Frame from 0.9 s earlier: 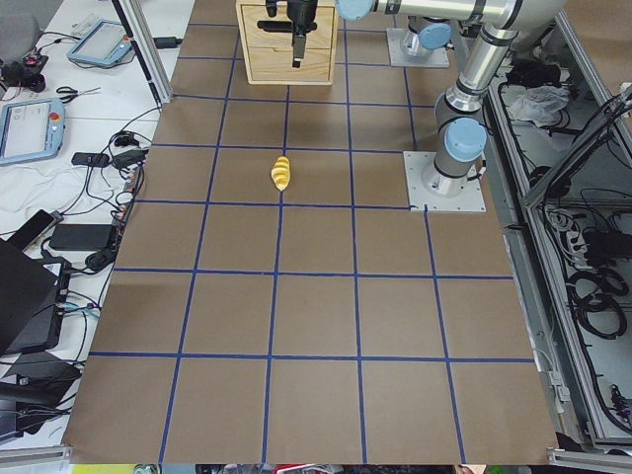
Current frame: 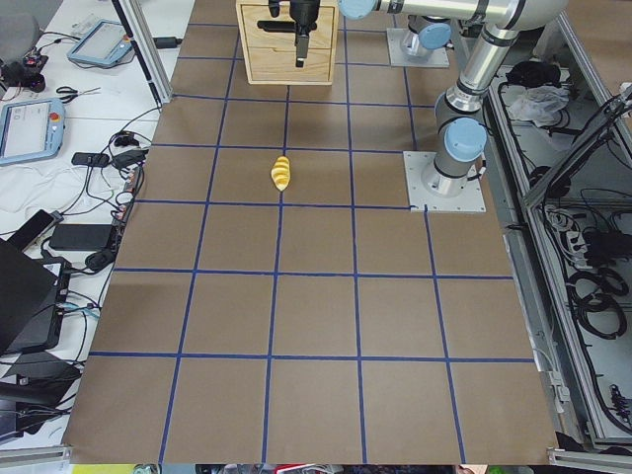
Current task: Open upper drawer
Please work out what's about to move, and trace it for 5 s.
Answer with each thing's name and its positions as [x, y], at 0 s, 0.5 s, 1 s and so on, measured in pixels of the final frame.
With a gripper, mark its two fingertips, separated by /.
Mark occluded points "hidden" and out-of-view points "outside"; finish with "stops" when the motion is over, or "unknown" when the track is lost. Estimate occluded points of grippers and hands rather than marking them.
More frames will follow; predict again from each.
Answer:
wooden drawer with black handle: [286, 12] [286, 12] [286, 12] [286, 12] [286, 12] [286, 12] [286, 17] [286, 22] [286, 32] [285, 43] [285, 47]
black robot gripper: [299, 67]/[300, 60] [300, 68]/[300, 62] [300, 69]/[300, 63] [291, 63]/[291, 57] [286, 57]/[286, 51] [283, 51]/[284, 46] [284, 60]/[285, 54] [287, 70]/[287, 64] [288, 80]/[288, 74] [289, 90]/[289, 84] [293, 87]/[293, 81]

